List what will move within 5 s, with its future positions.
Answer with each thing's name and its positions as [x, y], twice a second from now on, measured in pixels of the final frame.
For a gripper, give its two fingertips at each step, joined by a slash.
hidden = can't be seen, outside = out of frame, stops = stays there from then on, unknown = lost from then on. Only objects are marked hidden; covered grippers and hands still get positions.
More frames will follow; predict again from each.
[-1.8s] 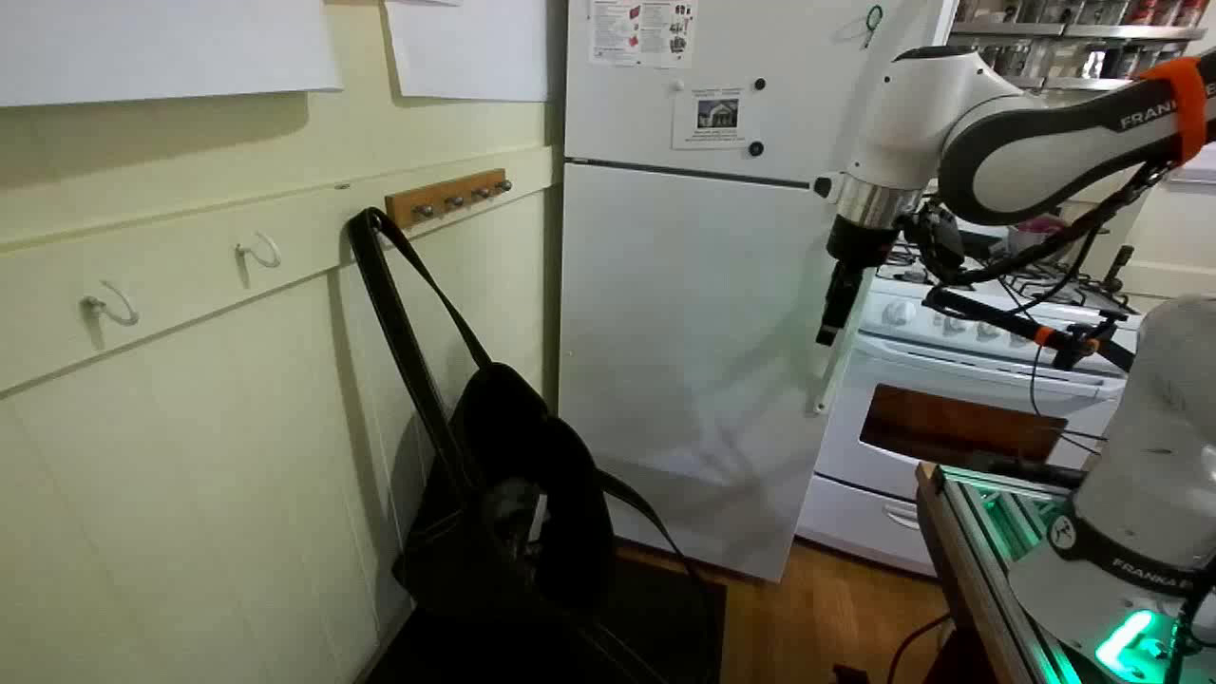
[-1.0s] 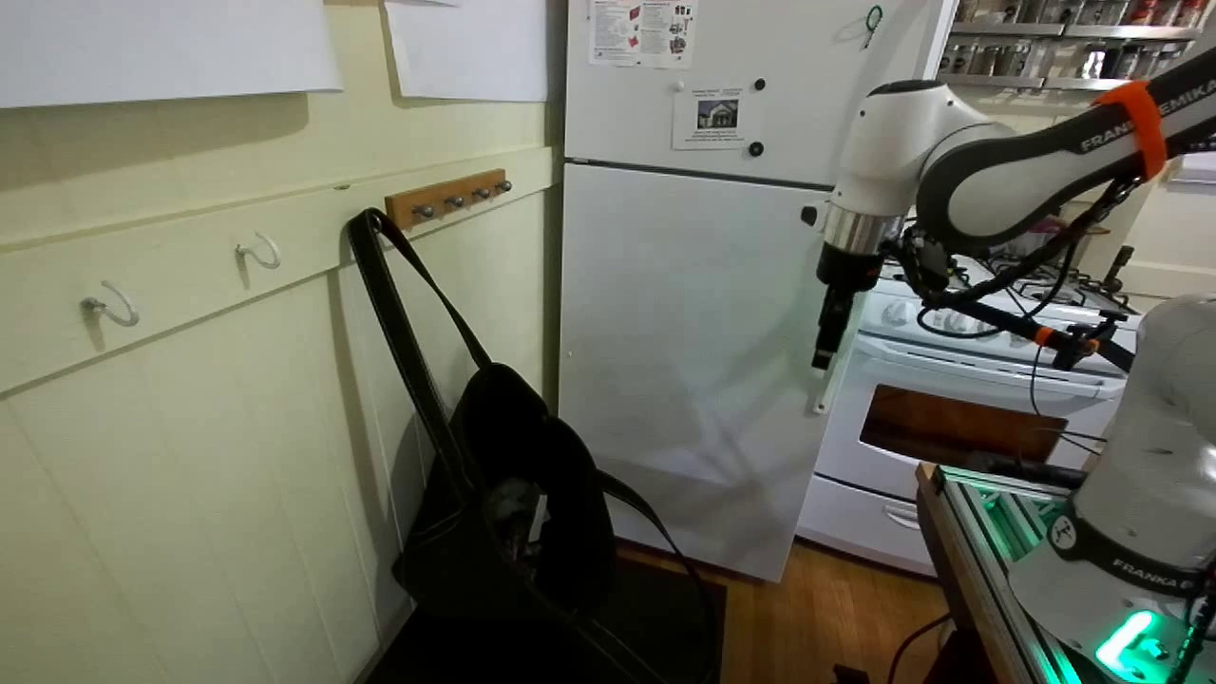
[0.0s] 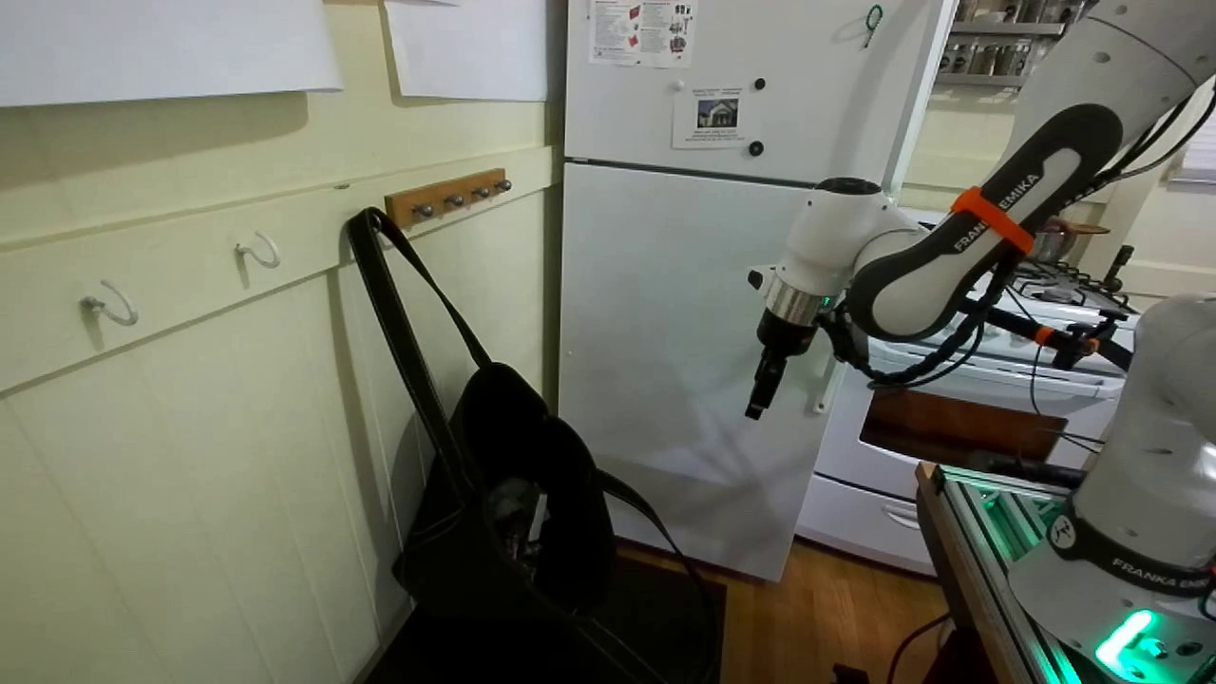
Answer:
gripper: [759, 383]/[751, 416] [748, 427]/[746, 463] [710, 469]/[710, 508] [676, 489]/[675, 530] [659, 509]/[659, 535] [656, 524]/[656, 530] [676, 508]/[677, 513] [667, 477]/[668, 481] [674, 479]/[674, 483] [683, 501]/[685, 512] [709, 508]/[721, 535]

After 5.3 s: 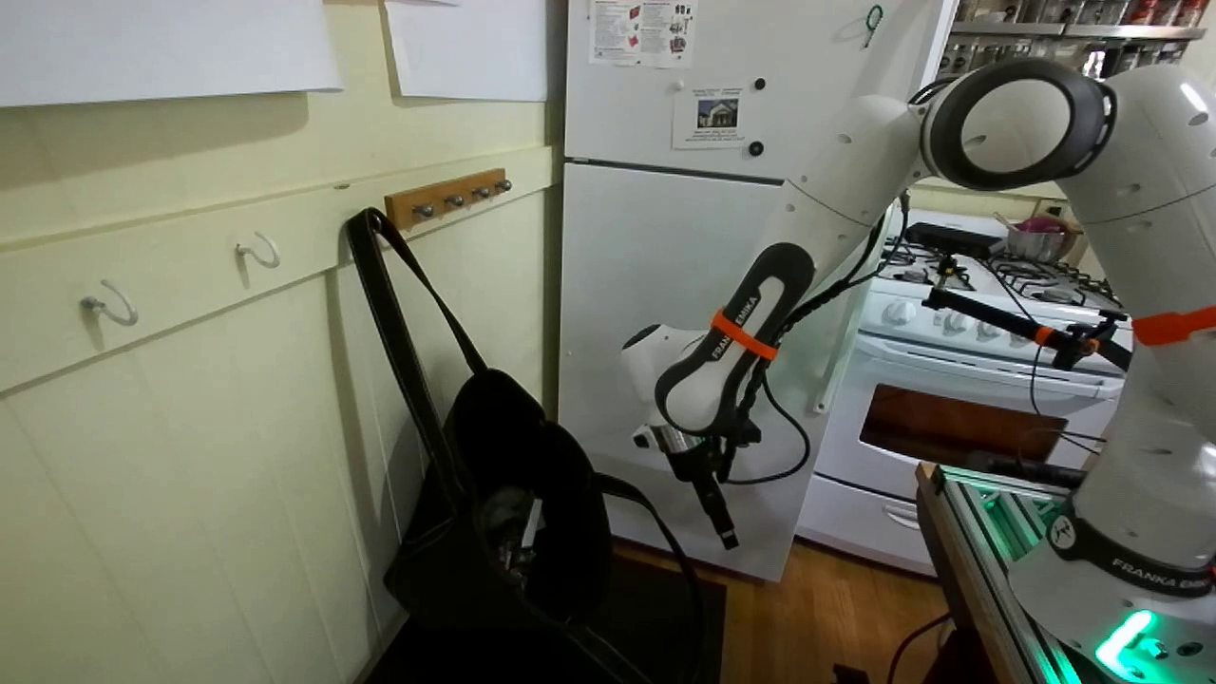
gripper: [718, 513]/[733, 543] [720, 519]/[733, 550] [724, 545]/[733, 583] [709, 565]/[712, 606] [707, 581]/[705, 621] [716, 587]/[708, 627] [727, 600]/[710, 642] [705, 602]/[682, 639] [696, 615]/[671, 650] [706, 622]/[678, 655] [719, 621]/[690, 655]

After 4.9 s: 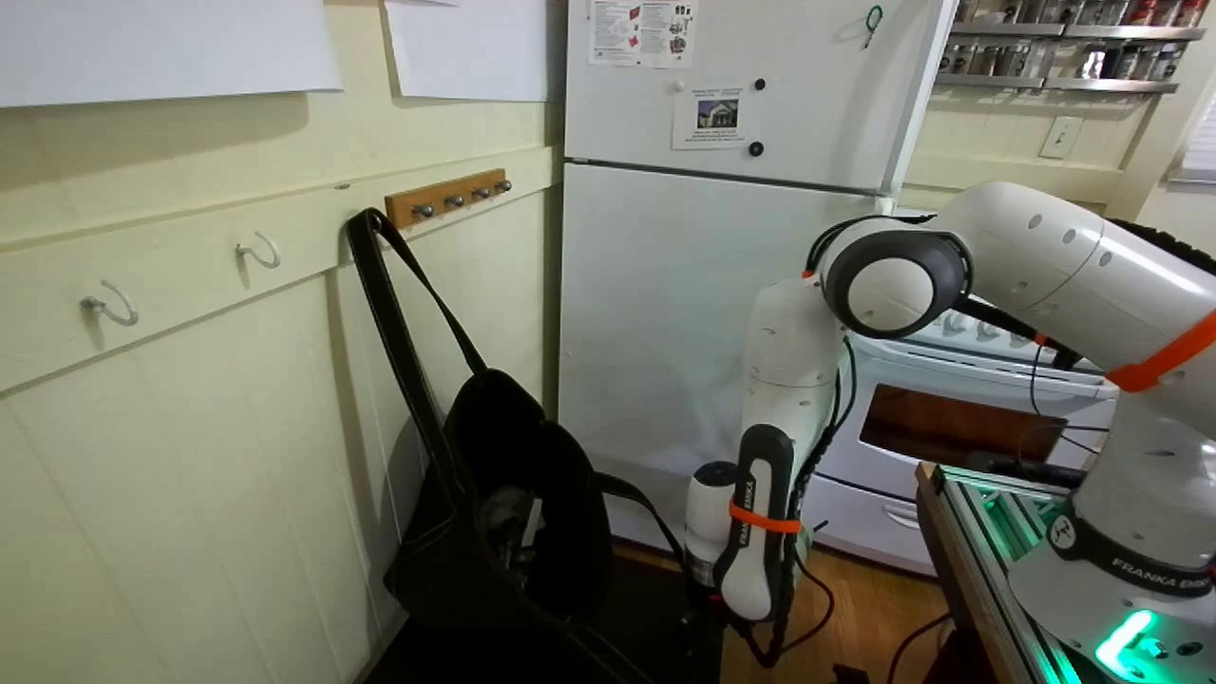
gripper: [719, 624]/[690, 657] [711, 612]/[682, 644] [714, 619]/[685, 652] [716, 622]/[688, 655] [700, 630]/[688, 644] [692, 627]/[689, 631] [661, 602]/[658, 606] [648, 577]/[647, 583] [628, 529]/[628, 535] [599, 483]/[600, 489] [575, 451]/[576, 457]

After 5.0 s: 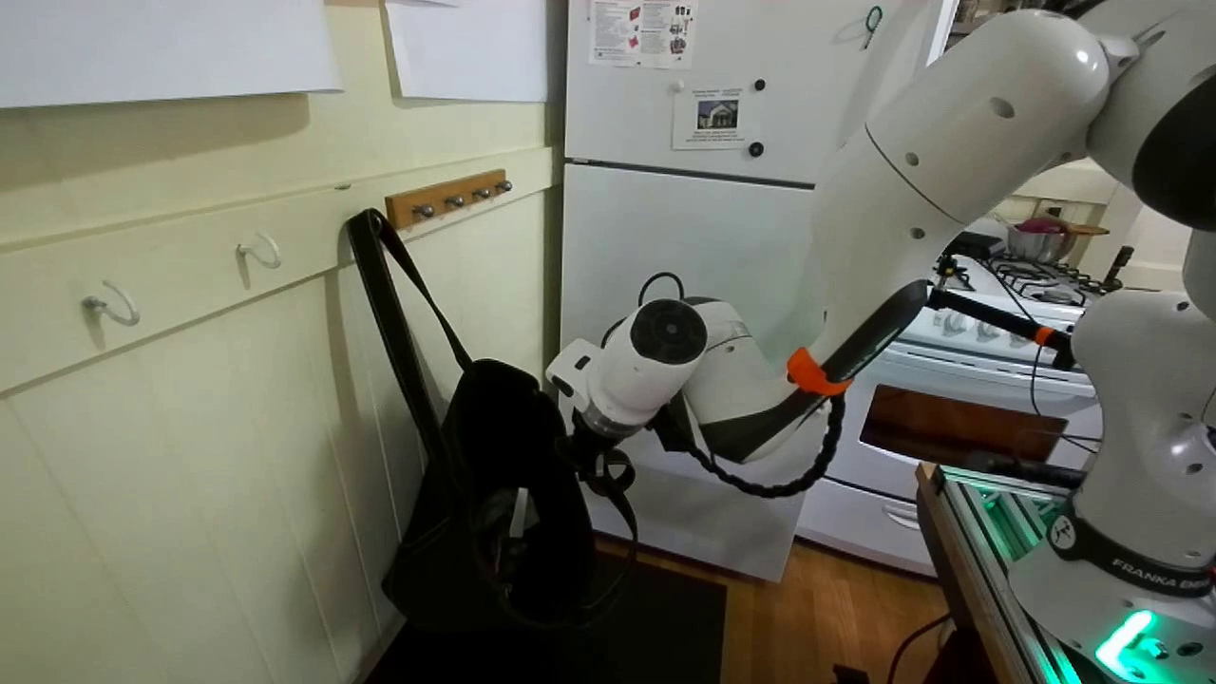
black tote bag: [484, 483] [482, 476] [478, 470] [477, 465] [477, 463] [475, 464] [468, 465] [456, 464] [431, 464] [423, 462] [419, 462]
gripper: [575, 451]/[576, 457] [559, 407]/[560, 413] [530, 360]/[530, 367] [514, 341]/[515, 348] [511, 335]/[512, 342] [491, 296]/[491, 303] [475, 270]/[475, 277] [450, 249]/[451, 257] [432, 222]/[432, 230] [419, 202]/[420, 210] [402, 201]/[403, 209]

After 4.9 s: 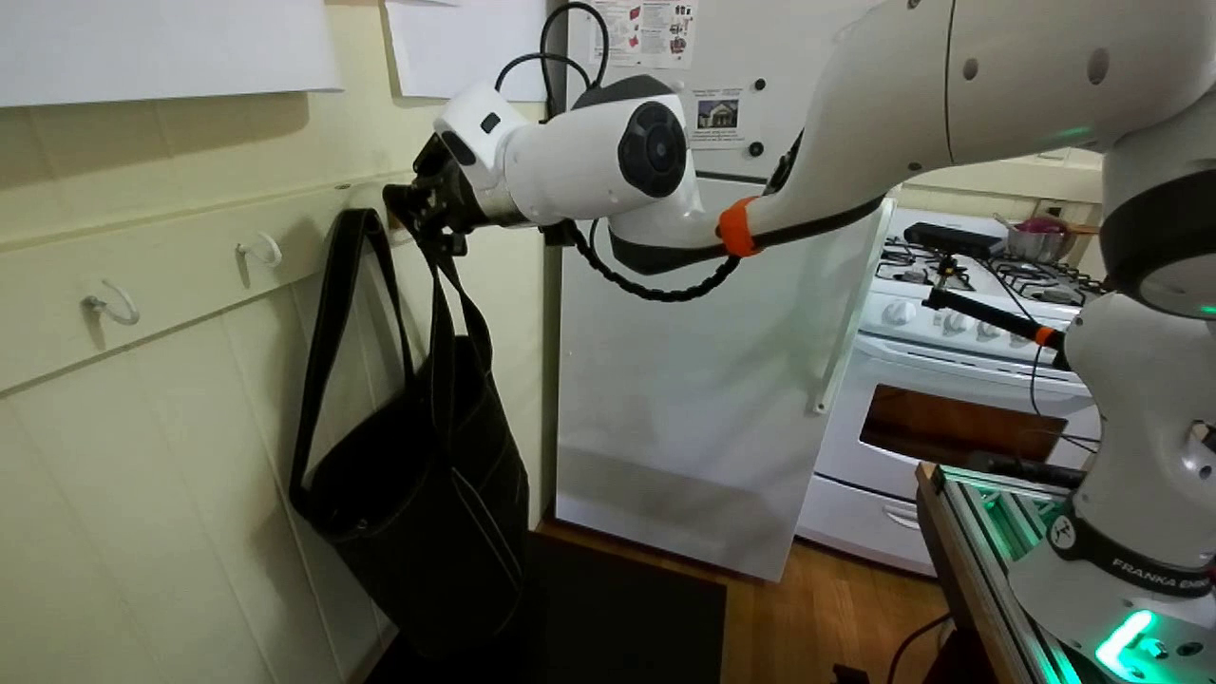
gripper: [405, 201]/[405, 210] [392, 206]/[393, 214] [378, 214]/[380, 223] [371, 216]/[373, 224] [370, 220]/[373, 228] [381, 231]/[384, 239] [391, 256]/[395, 263] [388, 282]/[393, 289] [385, 269]/[391, 276] [384, 231]/[389, 239] [409, 224]/[414, 231]

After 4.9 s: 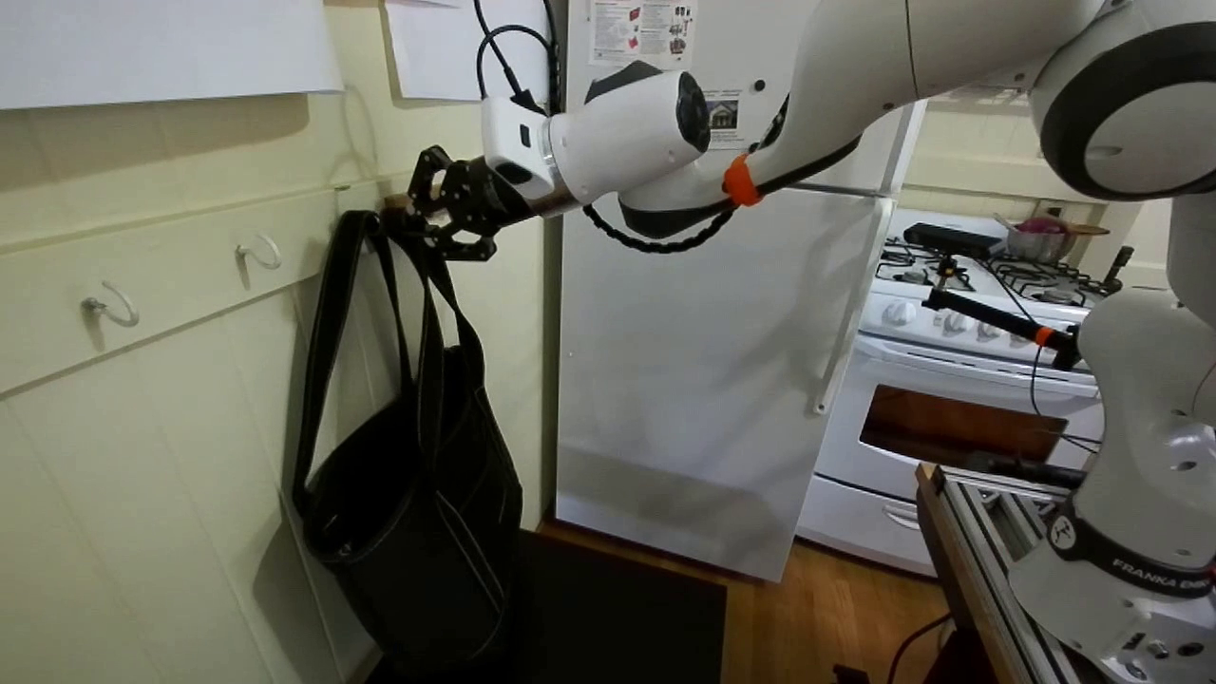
black tote bag: [414, 469] [426, 455] [454, 437] [447, 443] [440, 449] [433, 454] [427, 457] [420, 460] [428, 454] stops
gripper: [399, 224]/[404, 232] [430, 203]/[434, 210] [439, 186]/[443, 193] [439, 195]/[443, 203] [422, 176]/[426, 184] [396, 192]/[401, 200] [387, 181]/[392, 189] [360, 202]/[365, 210] [355, 189]/[360, 197] [348, 156]/[352, 164] [344, 157]/[348, 165]

